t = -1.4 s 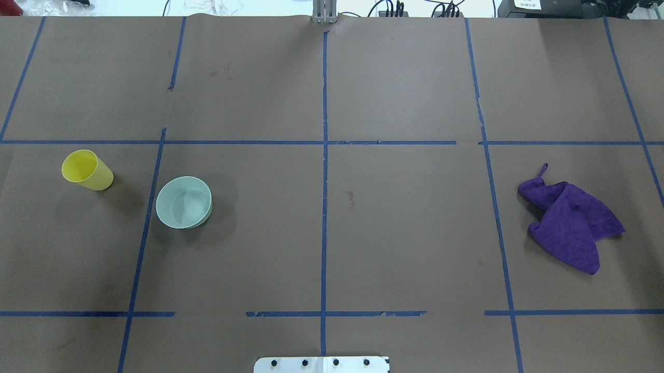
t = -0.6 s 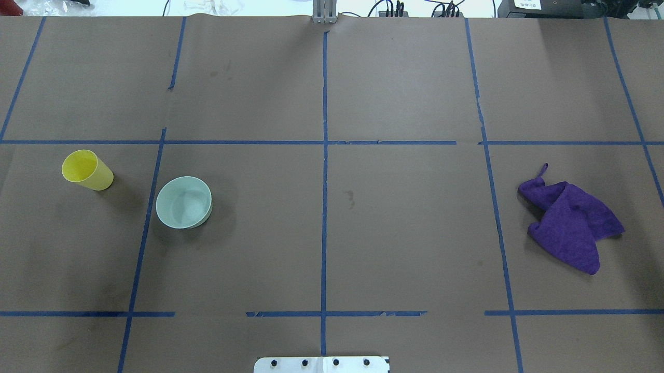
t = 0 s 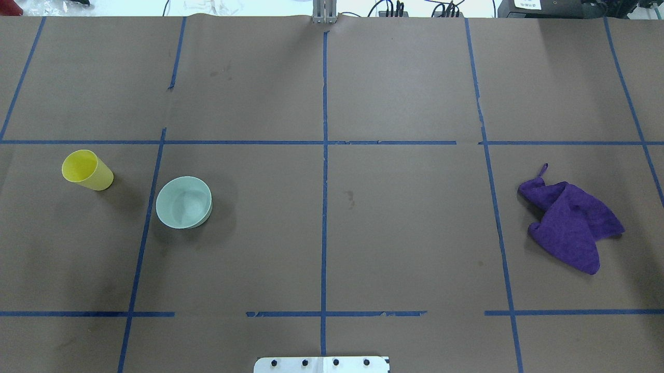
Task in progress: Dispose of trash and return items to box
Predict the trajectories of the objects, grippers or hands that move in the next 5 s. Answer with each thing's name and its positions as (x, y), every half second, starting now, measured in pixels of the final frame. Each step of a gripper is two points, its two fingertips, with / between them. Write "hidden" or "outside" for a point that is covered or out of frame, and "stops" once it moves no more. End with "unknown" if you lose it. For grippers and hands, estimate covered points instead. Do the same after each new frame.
yellow cup: (87, 170) (87, 170) (87, 170) (87, 170) (87, 170) (87, 170) (87, 170) (87, 170) (87, 170) (86, 173) (75, 151)
robot's left gripper: outside outside outside outside outside/(10, 146) outside/(33, 144) (26, 147)/(61, 152) (46, 161)/(80, 166) (59, 169)/(84, 174) (74, 171)/(75, 172) (65, 152)/(66, 152)
robot's right gripper: outside outside outside outside outside outside outside outside outside outside (639, 178)/outside

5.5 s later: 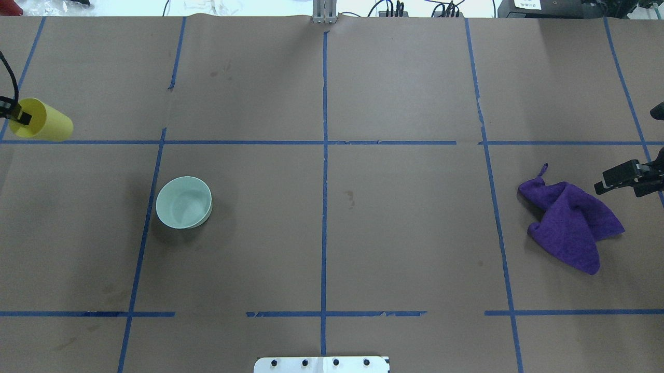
purple cloth: (571, 221) (571, 221) (571, 221) (571, 221) (571, 221) (574, 219) (581, 209) (603, 189) (635, 164) (651, 148) (656, 132)
robot's left gripper: (24, 119)/(25, 120) outside outside outside outside outside outside outside outside outside outside
robot's right gripper: (593, 195)/(630, 197) (567, 205)/(604, 207) (547, 207)/(586, 212) (541, 207)/(580, 214) (546, 210)/(578, 215) (571, 205)/(573, 206) (595, 195)/(595, 195) (621, 178)/(621, 178) outside outside outside

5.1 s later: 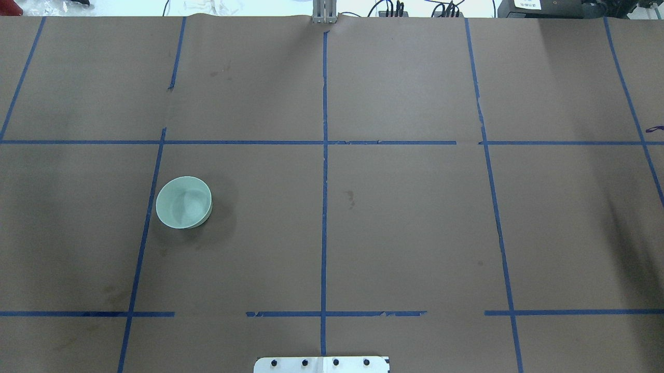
pale green bowl: (184, 202) (184, 202) (184, 202) (184, 202) (184, 202) (184, 202) (184, 202) (184, 202) (187, 196) (168, 170) hidden
robot's left gripper: outside outside outside outside (20, 128)/(51, 130) (85, 164)/(117, 163) (133, 188)/(165, 186) (151, 199)/(181, 196) (164, 198)/(170, 197) (157, 180)/(158, 180) (47, 127)/(48, 127)

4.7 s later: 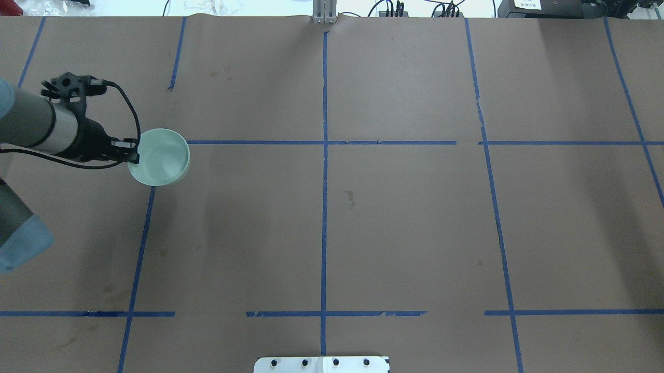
robot's left gripper: (130, 157)/(131, 157) outside outside outside outside outside outside outside outside outside outside

